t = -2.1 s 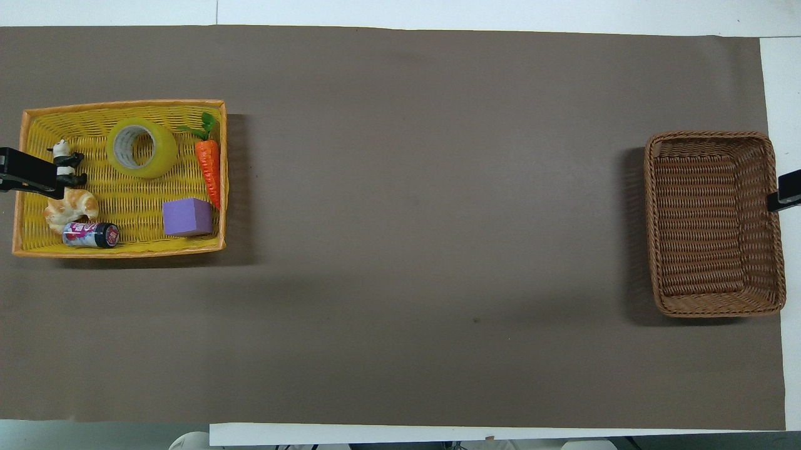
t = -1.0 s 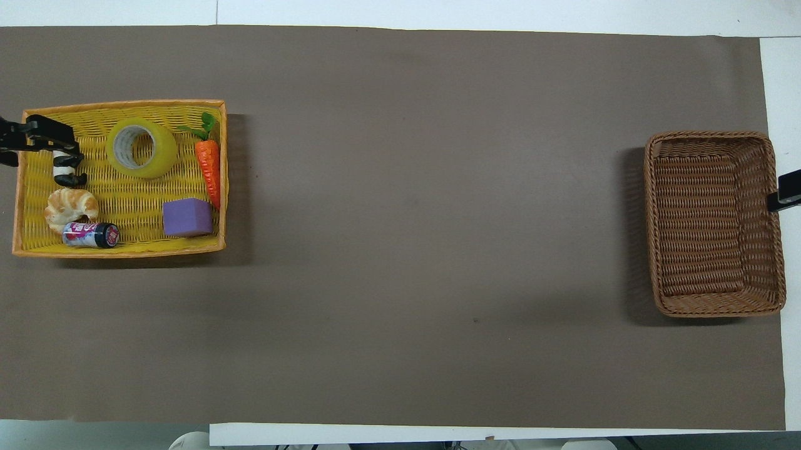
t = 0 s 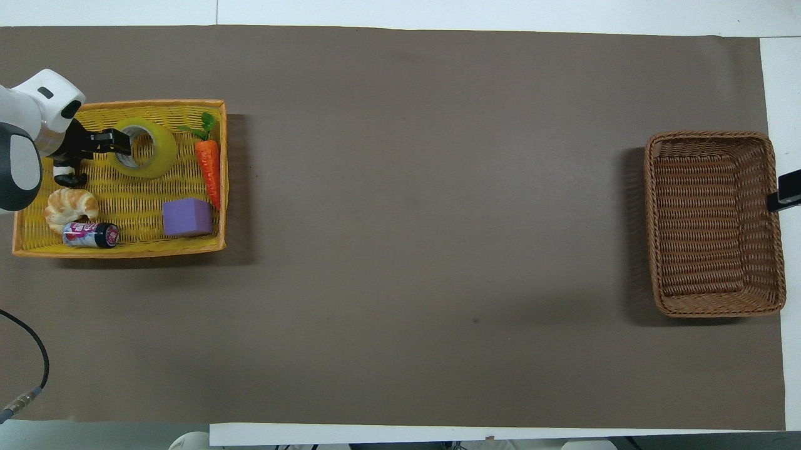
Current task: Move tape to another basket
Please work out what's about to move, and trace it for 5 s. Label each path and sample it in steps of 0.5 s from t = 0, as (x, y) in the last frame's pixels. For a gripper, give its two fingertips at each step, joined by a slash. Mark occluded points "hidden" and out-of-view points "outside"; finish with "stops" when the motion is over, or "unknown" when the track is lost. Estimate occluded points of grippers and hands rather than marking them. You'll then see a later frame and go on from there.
yellow tape roll: (141, 148) (141, 148) (141, 153) (147, 143) (217, 120) (335, 151) (359, 156) (362, 158) stops
robot's left gripper: (124, 149)/(88, 153) (134, 159)/(102, 162) (130, 160)/(119, 161) (119, 148)/(109, 149) (209, 127)/(198, 129) (329, 163)/(319, 166) (343, 164)/(333, 167) stops
robot's right gripper: outside/(773, 203) outside/(773, 203) outside/(773, 203) outside/(773, 203) outside/(772, 206) (742, 194)/(695, 190) (565, 166)/(547, 150) (460, 166)/(444, 144) (415, 178)/(398, 153) (401, 180)/(380, 158) (396, 177)/(378, 162)

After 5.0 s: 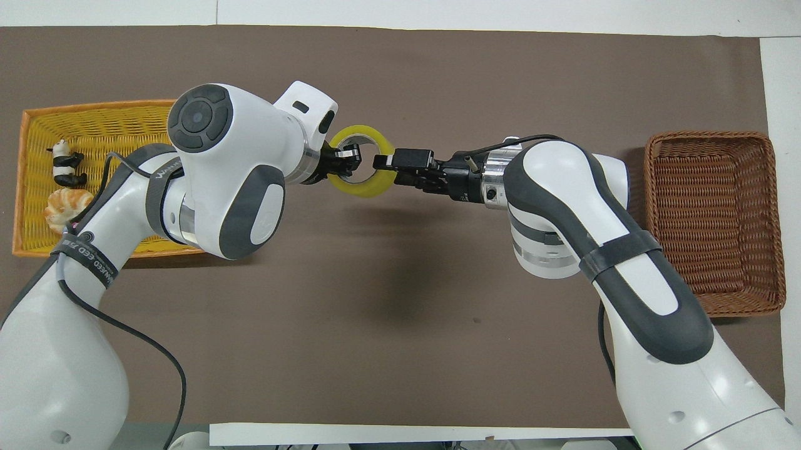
yellow tape roll: (362, 161) (361, 162) (361, 160) (429, 149) (597, 176) (712, 225) (718, 239) stops
robot's left gripper: (346, 169)/(336, 172) (345, 170)/(335, 173) (346, 168)/(317, 176) (231, 133)/(175, 146) (47, 119)/outside (16, 125)/outside outside outside outside (13, 173)/outside (18, 180)/outside
robot's right gripper: (396, 177)/(378, 162) (390, 174)/(377, 165) (389, 175)/(376, 166) (436, 154)/(424, 144) (629, 177)/(628, 168) (759, 245)/(760, 237) (734, 245)/(734, 239) (740, 246)/(735, 243) (779, 223)/(755, 234) outside/(765, 206) outside/(786, 204)

